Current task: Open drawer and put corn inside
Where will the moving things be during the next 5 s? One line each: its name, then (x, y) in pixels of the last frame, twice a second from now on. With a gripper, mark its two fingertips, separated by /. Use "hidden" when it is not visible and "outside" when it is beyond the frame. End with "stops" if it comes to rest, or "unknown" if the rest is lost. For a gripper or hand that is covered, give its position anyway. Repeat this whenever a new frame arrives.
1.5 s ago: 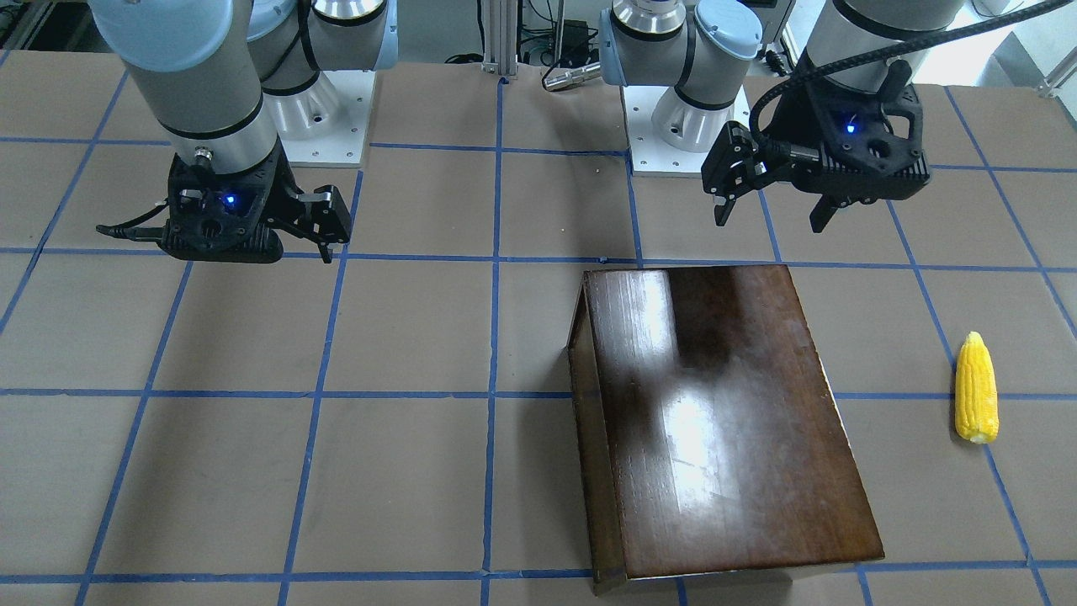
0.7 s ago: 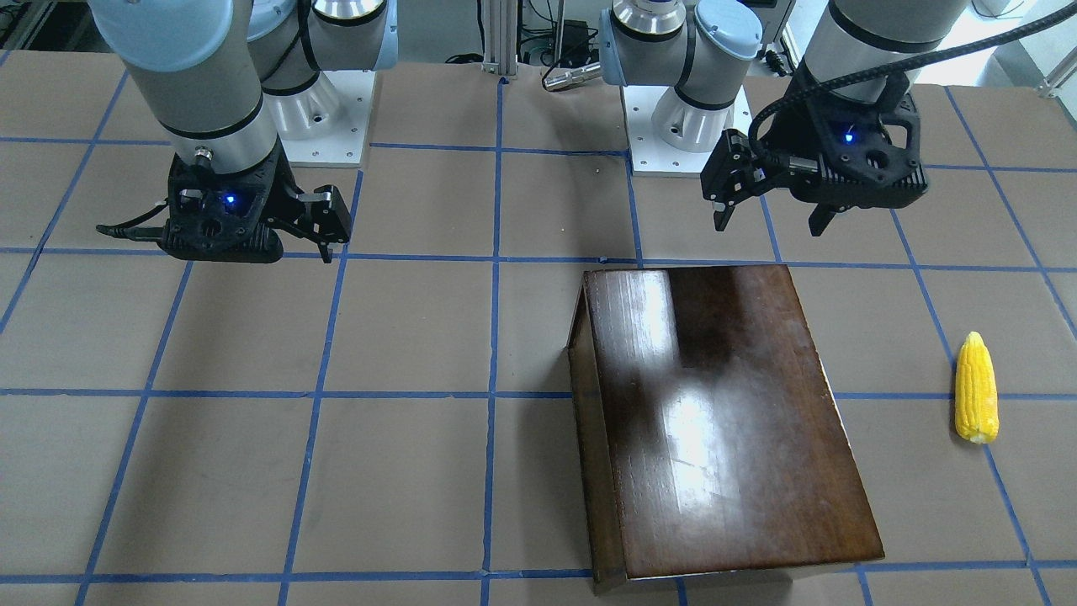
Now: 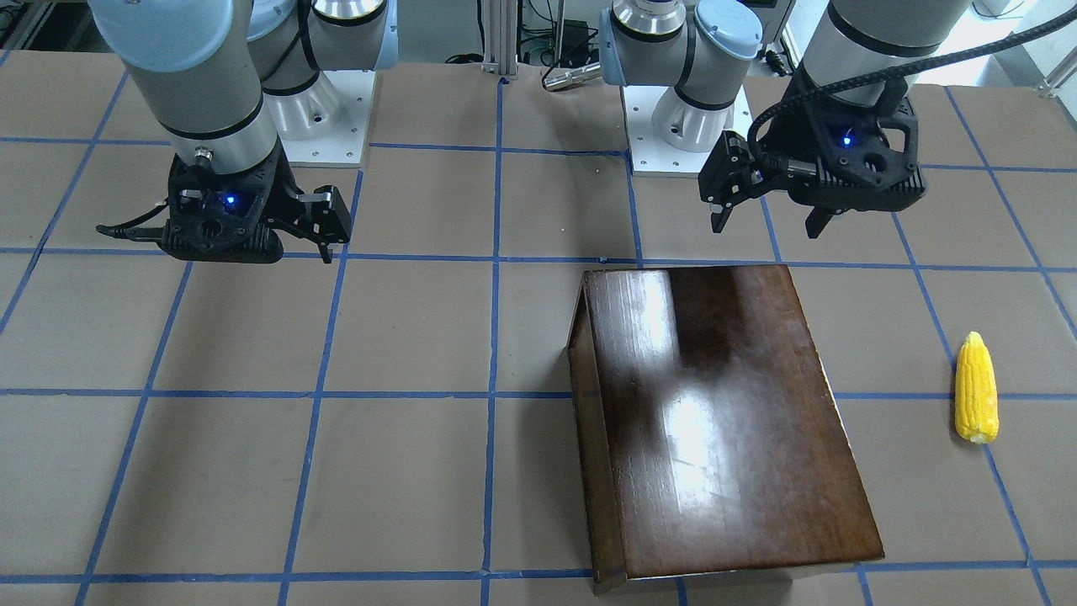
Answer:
robot's left gripper: (804, 233)/(717, 228) (812, 239)/(726, 234) (887, 261)/(804, 258) (944, 297)/(872, 292) (937, 339)/(877, 328) (912, 379)/(857, 367) (893, 399)/(842, 389) (880, 402)/(832, 394) (871, 408)/(824, 400) (865, 411)/(820, 404) (858, 414)/(813, 408)

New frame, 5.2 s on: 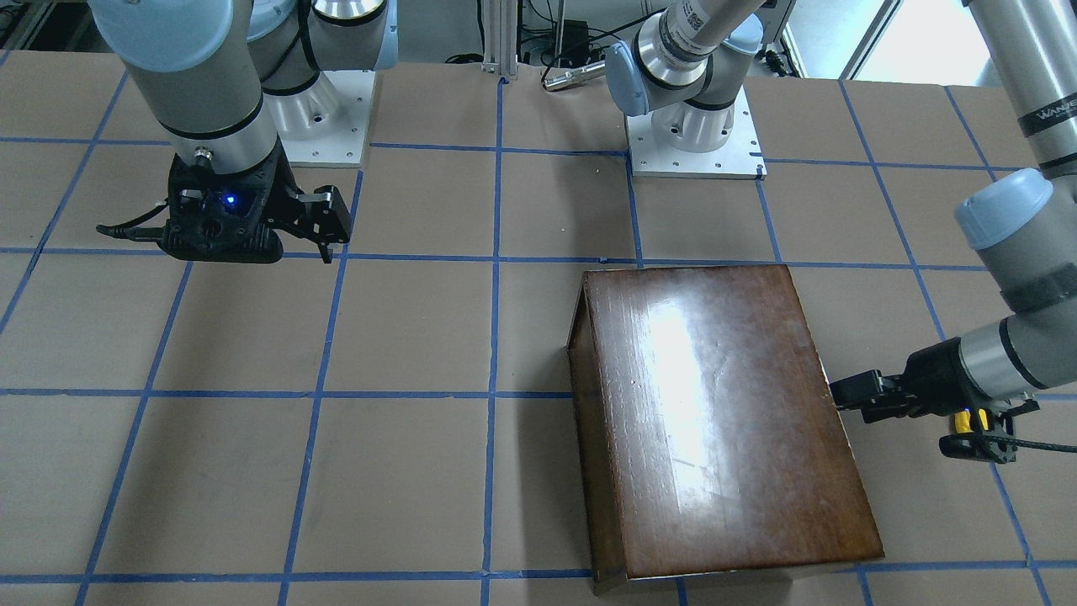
wooden drawer with pale interior: hidden hidden (749, 411) (769, 411) (788, 411) (807, 411) (820, 411) stops
robot's left gripper: (858, 416)/(813, 409) (867, 420)/(820, 413) (884, 420)/(834, 414) (908, 417)/(857, 413) (924, 414)/(875, 412) (937, 411)/(888, 409) (949, 407)/(902, 406) (952, 406)/(905, 405) (962, 401)/(913, 400) (1014, 386)/(957, 383) (1048, 384)/(984, 370)

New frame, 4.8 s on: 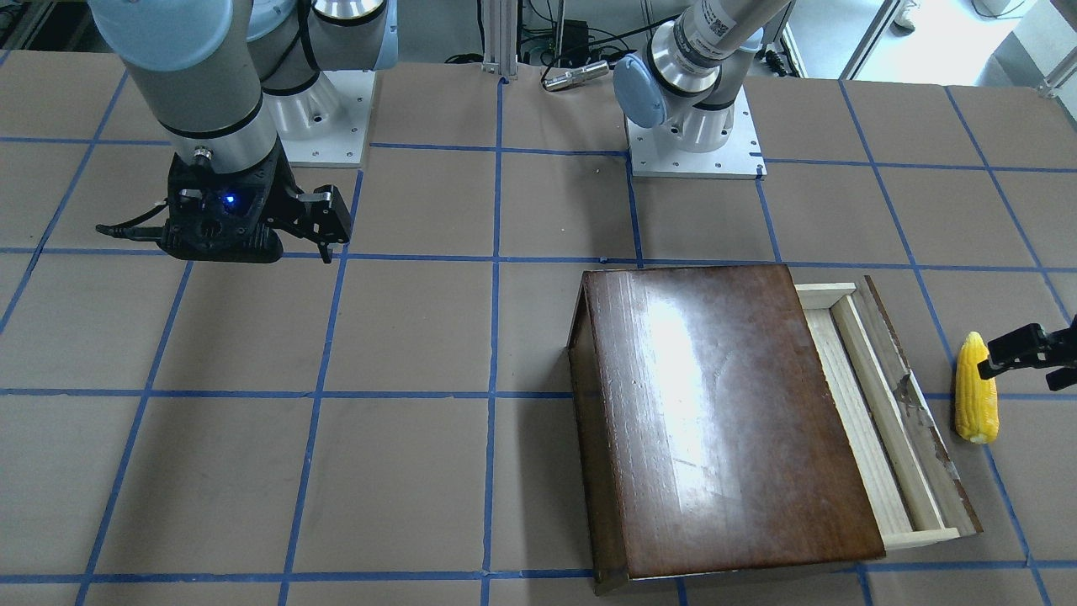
yellow corn cob: (976, 389) (976, 389) (976, 389) (976, 389) (976, 389) (979, 389) (984, 390) (989, 390) (1033, 372) (1006, 367) (963, 365)
robot's left gripper: (1041, 384)/(979, 374) (1041, 390)/(977, 375) (1022, 400)/(960, 385) (1005, 400)/(947, 387) (997, 402)/(941, 393) (978, 403)/(949, 399) (973, 404)/(955, 401) (983, 405)/(965, 402) (1028, 391)/(1010, 389) (1052, 353)/(1031, 351) (989, 354)/(969, 357)

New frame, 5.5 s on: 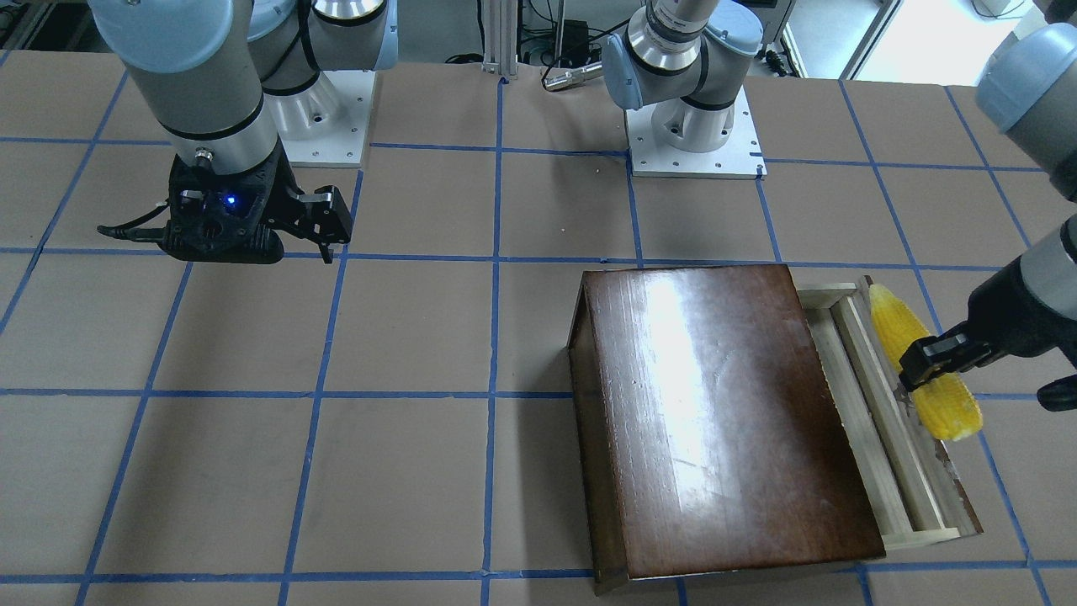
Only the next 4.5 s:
yellow corn cob: (924, 364) (906, 370) (888, 376) (879, 394) (871, 415) stops
robot's left gripper: (920, 380)/(903, 385) (891, 391)/(873, 393) (879, 393)/(861, 394) (902, 393)/(861, 396) (934, 381)/(867, 386) (935, 343)/(859, 347) (854, 275)/(765, 274) (795, 234)/(708, 234) stops

